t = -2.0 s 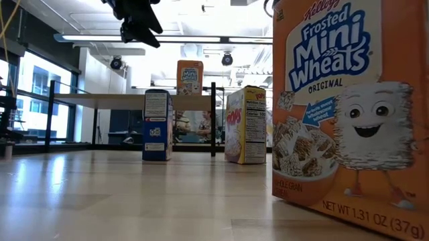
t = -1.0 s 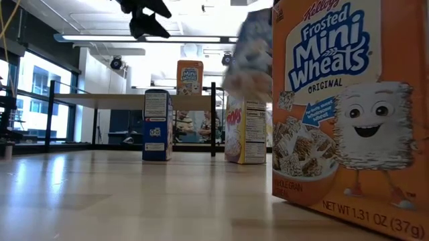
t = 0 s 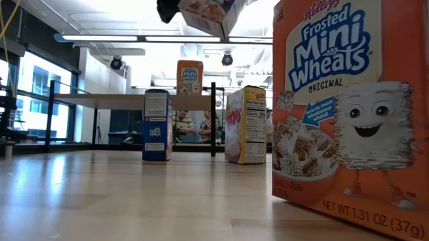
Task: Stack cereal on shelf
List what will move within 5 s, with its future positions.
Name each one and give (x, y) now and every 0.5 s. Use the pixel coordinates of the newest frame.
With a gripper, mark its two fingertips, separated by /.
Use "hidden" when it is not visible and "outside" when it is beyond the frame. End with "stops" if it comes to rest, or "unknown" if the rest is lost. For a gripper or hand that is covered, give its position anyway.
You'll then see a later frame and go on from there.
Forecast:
blue Frosted Flakes cereal box: (219, 0) (223, 1) (211, 0) (206, 0) (202, 0) (201, 0) (191, 0) (180, 0) (167, 0) (154, 0) (150, 1)
robot's left gripper: (202, 8)/outside outside outside outside outside outside outside outside outside outside outside

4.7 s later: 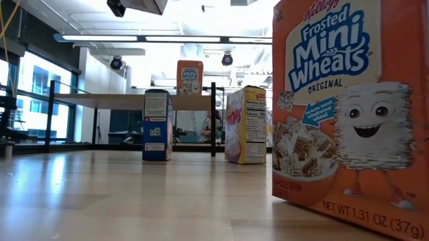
blue Frosted Flakes cereal box: (148, 0) (152, 2) (156, 4) (160, 13) (161, 16) (160, 20) (156, 28) (152, 41) (150, 56) (151, 63) (154, 66)
robot's left gripper: outside outside outside (157, 20)/(158, 13) (157, 23)/(157, 15) (156, 26)/(157, 19) (153, 33)/(154, 26) (147, 46)/(149, 41) (147, 61)/(149, 57) (146, 67)/(148, 62) (151, 71)/(153, 66)
robot's right gripper: outside outside outside/(309, 12) (328, 28)/(314, 48) (342, 33)/(325, 53) (349, 38)/(332, 56) (351, 43)/(334, 60) (347, 51)/(333, 66) stops

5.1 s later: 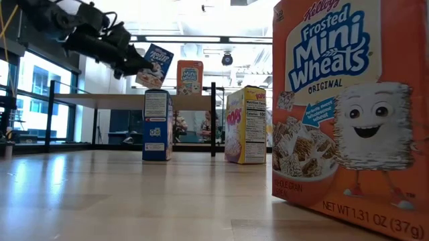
blue Frosted Flakes cereal box: (154, 67) (153, 70) (155, 74) (156, 78) stops
robot's left gripper: (151, 72)/(153, 68) (149, 76)/(152, 72) (152, 80)/(154, 76) (154, 85)/(156, 81) (153, 88)/(156, 83) (148, 80)/(152, 75) (138, 70)/(142, 64) (146, 70)/(149, 64) (152, 79)/(157, 75) (150, 86)/(157, 84) (148, 88)/(155, 86)

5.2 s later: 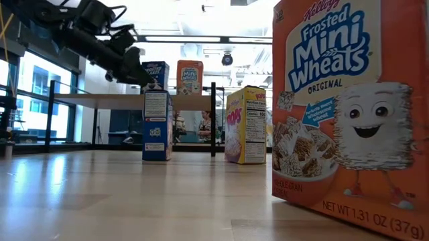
robot's left gripper: (148, 84)/(154, 82) (127, 70)/(134, 64) (105, 60)/(114, 48) (96, 40)/(107, 20) (41, 23)/(59, 1) outside outside outside outside outside outside

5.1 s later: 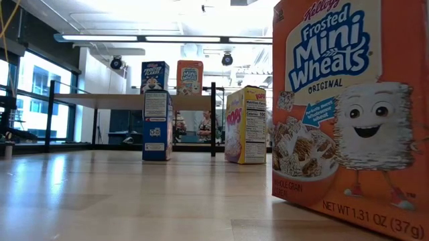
yellow Corn Pops cereal box: hidden hidden hidden (57, 35) (84, 41) (94, 52) (104, 60) (111, 67) (111, 71) (112, 75) (114, 76)
robot's left gripper: outside outside outside (56, 11)/(61, 1) (82, 24)/(86, 16) (91, 35)/(92, 30) (102, 43)/(101, 42) (114, 51)/(109, 54) (114, 62)/(108, 64) (114, 64)/(107, 65) (118, 60)/(110, 62)

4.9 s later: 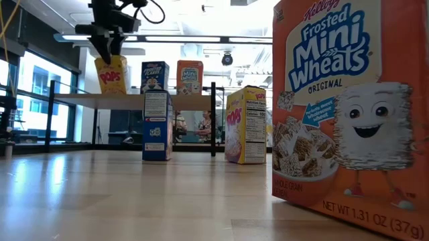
robot's left gripper: (116, 62)/(109, 64) (119, 60)/(112, 62) (118, 60)/(111, 62) (120, 60)/(113, 63) (120, 60)/(112, 63) (123, 58)/(116, 63) (120, 56)/(114, 61) (114, 37)/(113, 36) (110, 25)/(108, 15) (109, 14)/outside (119, 23)/(113, 6)

